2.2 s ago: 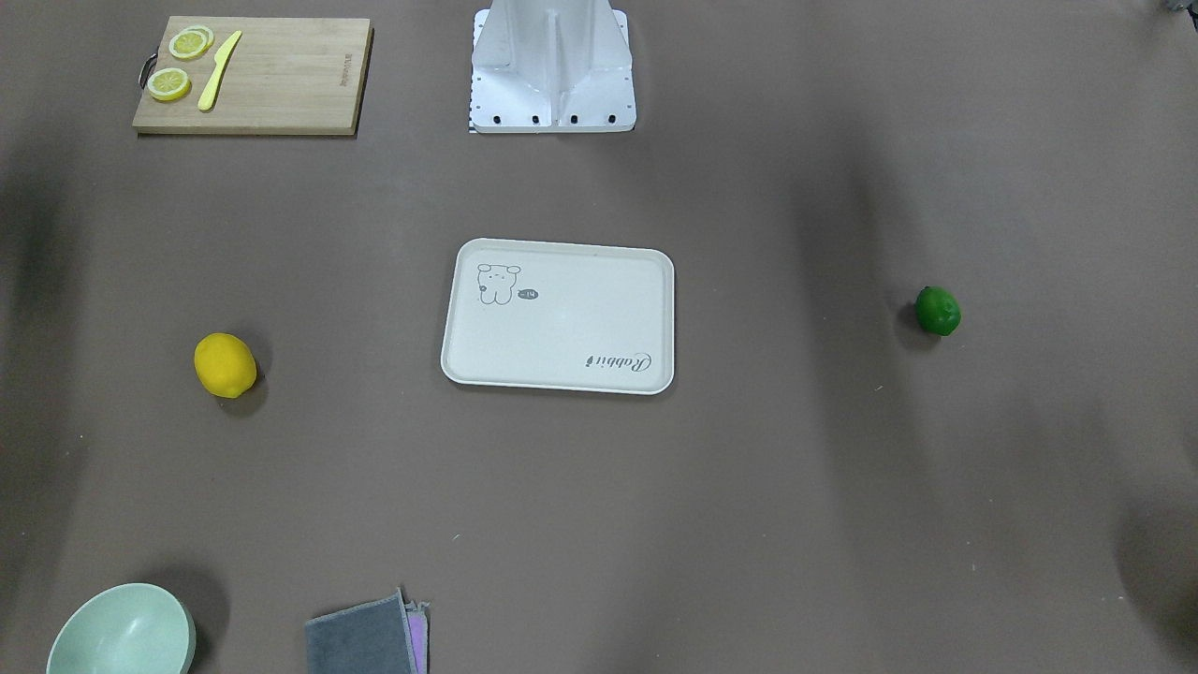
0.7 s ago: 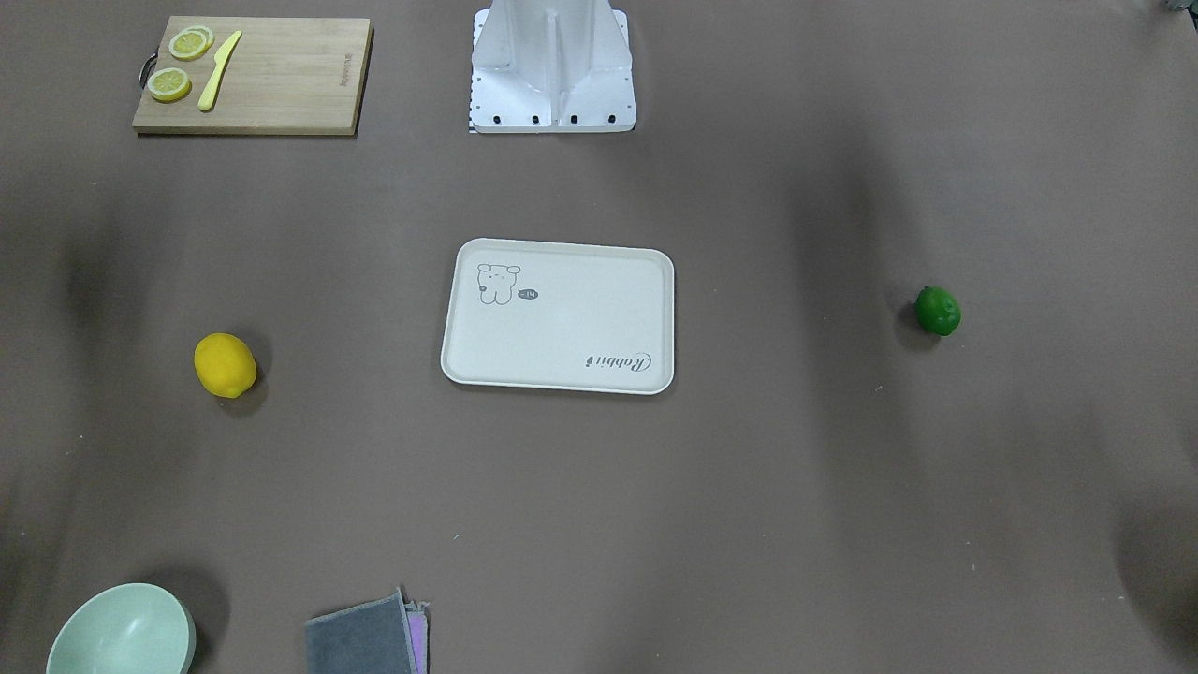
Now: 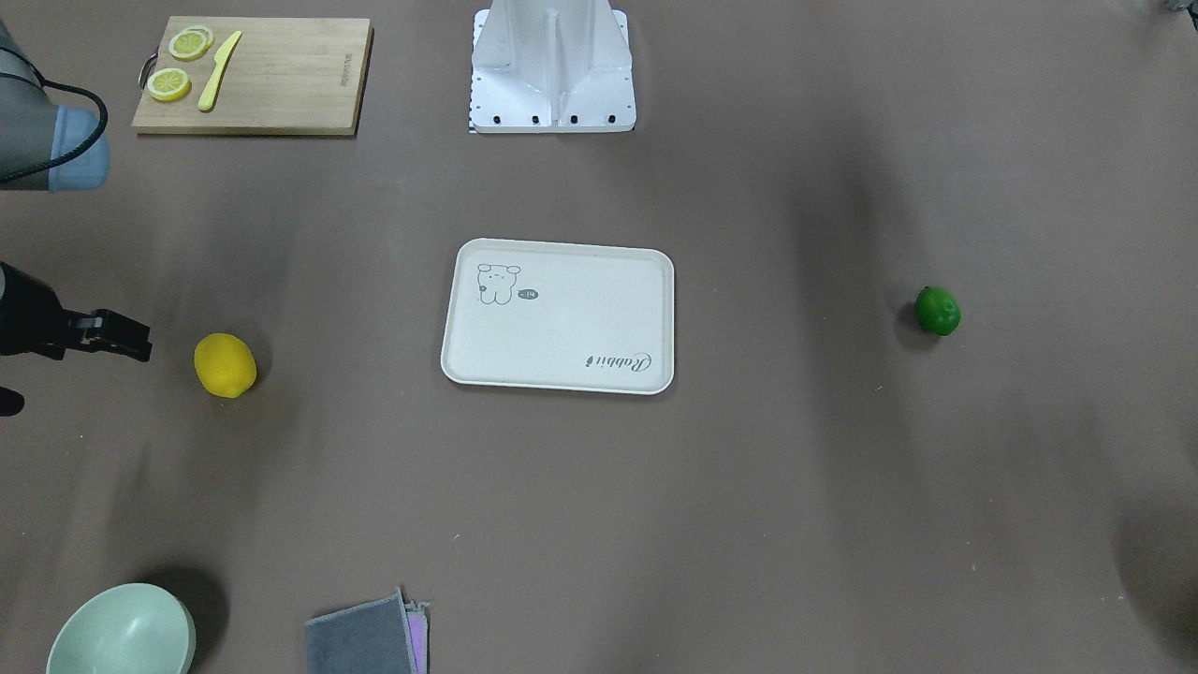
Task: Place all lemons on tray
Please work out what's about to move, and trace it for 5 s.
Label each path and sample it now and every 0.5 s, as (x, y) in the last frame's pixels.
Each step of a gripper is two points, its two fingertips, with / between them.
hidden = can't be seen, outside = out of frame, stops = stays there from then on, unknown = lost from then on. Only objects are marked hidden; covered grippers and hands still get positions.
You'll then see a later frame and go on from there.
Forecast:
yellow lemon: (225, 365) (225, 365) (225, 365) (225, 365) (225, 365) (226, 366) (230, 368) (279, 358) (376, 335) (444, 313) (483, 305)
green lime: (938, 311) (938, 311) (938, 311) (938, 311) (938, 311) (938, 311) (938, 311) (942, 311) (950, 312) (916, 310) (843, 308)
robot's left gripper: outside outside (1157, 301)/(1085, 302) (1072, 308)/(1004, 308) (1012, 303)/(949, 304) (980, 305)/(921, 307) (962, 308)/(903, 309) (956, 308)/(904, 309) (951, 309)/(918, 310) (947, 306)/(911, 303) (837, 315)/(801, 305)
robot's right gripper: (143, 353)/(64, 350) (204, 359)/(125, 363) (233, 364)/(157, 373) (246, 368)/(172, 379) (252, 366)/(180, 378) (258, 364)/(187, 375) (257, 364)/(206, 372) (292, 359)/(243, 372) (401, 330)/(356, 351) (472, 302)/(430, 328) (520, 291)/(481, 318)

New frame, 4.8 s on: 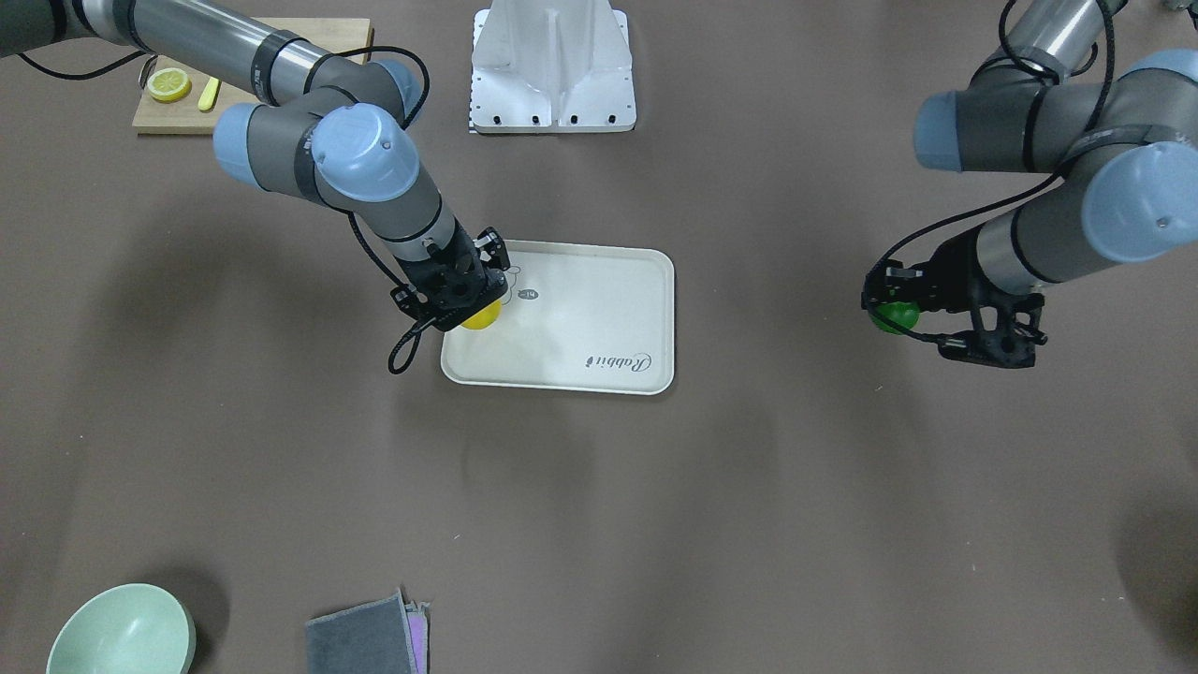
yellow lemon: (475, 301) (491, 308) (506, 315) stops
green lime: (895, 309) (789, 308) (683, 307) (637, 308) (604, 308) (575, 309) (575, 308) (582, 306) (598, 304) stops
robot's left gripper: (898, 310)/(862, 303) (774, 321)/(739, 308) (684, 319)/(653, 306) (636, 296)/(604, 284) (637, 299)/(584, 279) (656, 309)/(596, 288) (810, 353)/(739, 338) (1065, 340)/(969, 333) outside/(1133, 294) outside/(1196, 267) outside
robot's right gripper: (495, 294)/(455, 320) (523, 293)/(483, 321) (491, 317)/(433, 356) (415, 344)/(352, 386) (286, 357)/(219, 400) (141, 365)/(66, 401) (13, 364)/outside outside outside outside outside

